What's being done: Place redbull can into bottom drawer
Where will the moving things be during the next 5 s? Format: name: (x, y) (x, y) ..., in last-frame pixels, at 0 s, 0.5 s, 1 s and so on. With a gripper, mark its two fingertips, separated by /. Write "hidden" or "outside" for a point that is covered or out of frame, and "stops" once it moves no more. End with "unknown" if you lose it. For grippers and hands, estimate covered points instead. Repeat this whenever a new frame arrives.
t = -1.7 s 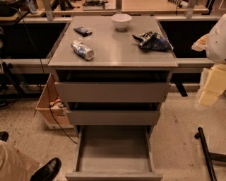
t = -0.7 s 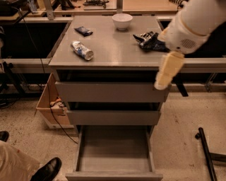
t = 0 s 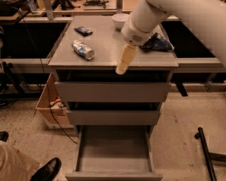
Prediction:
silver and blue Red Bull can: (83, 49) (82, 50) (83, 50) (83, 50) (82, 50) (83, 50) (80, 51) (78, 53) (83, 55) (90, 58) (99, 64)
robot gripper with yellow fingers: (120, 72)/(122, 32) (112, 71)/(115, 31) (102, 69)/(108, 31) (91, 66)/(100, 32) (84, 60)/(95, 33) (79, 58)/(90, 31) (76, 57)/(83, 38) (74, 58)/(79, 46) (79, 61)/(84, 48) (87, 64)/(92, 50) (97, 72)/(101, 57)

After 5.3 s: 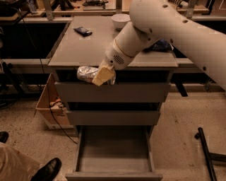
silver and blue Red Bull can: (96, 76) (97, 81) (99, 97) (107, 110) (118, 119) (130, 132) (133, 138) (131, 142) (126, 147) (122, 151) (119, 153)
robot gripper with yellow fingers: (95, 84)/(100, 68) (97, 89)/(100, 73) (99, 105)/(101, 89) (109, 117)/(108, 103) (120, 125)/(119, 112) (132, 138)/(130, 126) (135, 143)/(133, 132) (132, 147)/(131, 136) (127, 152)/(126, 142) (124, 155)/(122, 146) (121, 157)/(120, 148)

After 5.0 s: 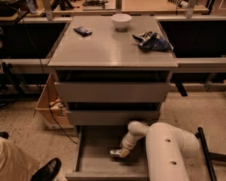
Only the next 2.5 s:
silver and blue Red Bull can: (119, 153) (119, 155) (119, 155) (121, 157) stops
robot gripper with yellow fingers: (121, 157)/(120, 148) (121, 159)/(120, 149) (121, 160)/(120, 150) (124, 163)/(123, 149) (129, 168)/(126, 143) (140, 168)/(137, 140)

